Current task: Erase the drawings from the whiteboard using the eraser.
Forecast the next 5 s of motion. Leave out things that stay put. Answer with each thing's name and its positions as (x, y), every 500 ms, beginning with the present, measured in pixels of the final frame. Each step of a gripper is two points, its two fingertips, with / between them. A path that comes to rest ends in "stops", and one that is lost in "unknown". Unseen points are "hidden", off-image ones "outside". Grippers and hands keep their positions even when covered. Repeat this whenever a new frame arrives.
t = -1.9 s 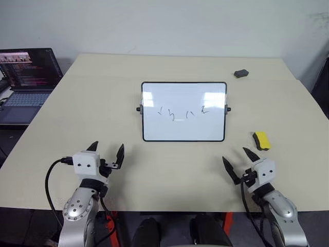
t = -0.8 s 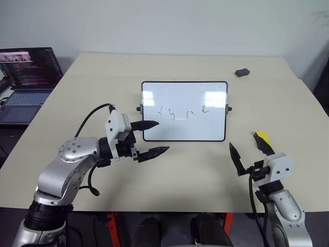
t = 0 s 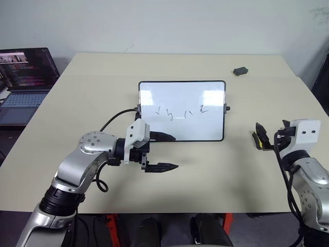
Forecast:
yellow and black eraser: (261, 140) (261, 140) (261, 140) (261, 140) (261, 140) (261, 140) (261, 140) (263, 140) (263, 137) (254, 120) (226, 104)
left gripper: (176, 139)/(179, 166) (177, 143)/(179, 171) (180, 144)/(181, 172) (181, 145)/(182, 172) (181, 147)/(182, 175) (181, 148)/(182, 176) (181, 148)/(182, 176) (180, 148)/(181, 177) (178, 147)/(180, 175) (171, 139)/(177, 163) (166, 127)/(176, 149)
right gripper: (257, 122)/(283, 120) (254, 129)/(281, 127) (254, 132)/(283, 132) (258, 133)/(283, 129) (251, 132)/(272, 131) (250, 132)/(270, 130) (250, 132)/(270, 130) (255, 134)/(269, 132) (253, 131)/(266, 128) (243, 117)/(255, 111) (216, 102)/(227, 95)

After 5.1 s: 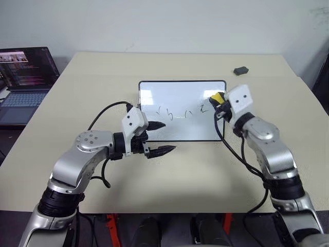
yellow and black eraser: (220, 101) (211, 98) (197, 123) (215, 97) (203, 122) (206, 118) (210, 111) (207, 120) (216, 102) (213, 110) (218, 121)
left gripper: (166, 125)/(176, 147) (164, 116)/(177, 135) (164, 117)/(177, 136) (160, 124)/(172, 143) (159, 123)/(172, 142) (160, 124)/(172, 142) (160, 124)/(173, 143) (160, 124)/(173, 143) (160, 125)/(172, 143) (160, 123)/(173, 141) (151, 122)/(167, 137)
right gripper: (209, 99)/(220, 92) (203, 96)/(212, 90) (189, 122)/(197, 115) (207, 96)/(216, 89) (194, 121)/(203, 114) (197, 118)/(206, 111) (202, 110)/(210, 104) (199, 119)/(207, 113) (208, 100)/(216, 94) (204, 109)/(213, 103) (208, 118)/(217, 112)

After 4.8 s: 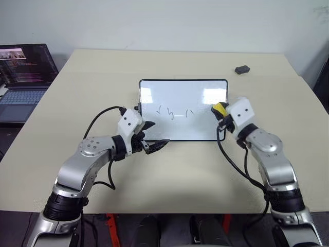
yellow and black eraser: (221, 111) (215, 136) (201, 111) (193, 107) (189, 116) (192, 112) (199, 119) (204, 140) (192, 124) (179, 107) (170, 103)
left gripper: (156, 123)/(170, 139) (145, 120)/(162, 134) (143, 124)/(160, 138) (143, 125)/(160, 139) (145, 124)/(161, 139) (144, 126)/(161, 141) (141, 128)/(158, 141) (135, 127)/(153, 137) stops
right gripper: (211, 108)/(221, 102) (203, 133)/(211, 127) (191, 109)/(198, 102) (183, 106)/(190, 98) (181, 115)/(187, 108) (183, 111)/(189, 104) (189, 117)/(196, 110) (192, 138)/(200, 131) (181, 122)/(187, 115) (169, 106)/(175, 98) (161, 102)/(166, 94)

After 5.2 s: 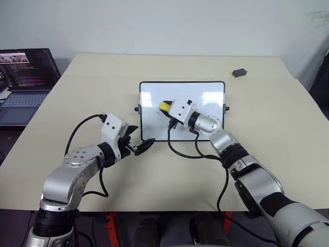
yellow and black eraser: (169, 109) (168, 130) (160, 89) (157, 119) (157, 102) (159, 110) (158, 117) (157, 123) (182, 129) (240, 137) (256, 143)
left gripper: (138, 127)/(155, 138) (138, 128)/(155, 140) (138, 129)/(155, 140) (138, 131)/(155, 142) (138, 129)/(156, 142) (138, 129)/(156, 141) (139, 129)/(157, 141) (140, 129)/(157, 140) (152, 131)/(167, 145) (179, 135)/(187, 158) (189, 141)/(192, 167)
right gripper: (159, 109)/(164, 101) (159, 131)/(163, 123) (150, 88)/(155, 79) (149, 120)/(153, 112) (148, 102)/(153, 94) (150, 111)/(154, 103) (150, 118)/(153, 110) (149, 125)/(153, 117) (174, 129)/(179, 121) (231, 134)/(242, 129) (248, 138)/(259, 135)

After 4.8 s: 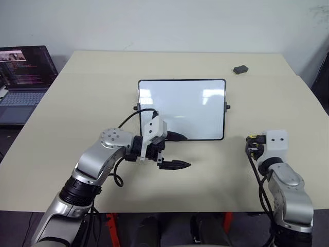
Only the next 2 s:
left gripper: (188, 139)/(191, 165) (191, 143)/(193, 169) (190, 147)/(194, 172) (154, 138)/(168, 152) (116, 136)/(140, 139)
right gripper: (246, 139)/(258, 136) (251, 137)/(262, 133) (247, 136)/(263, 132) (239, 145)/(260, 141) (231, 156)/(257, 151)

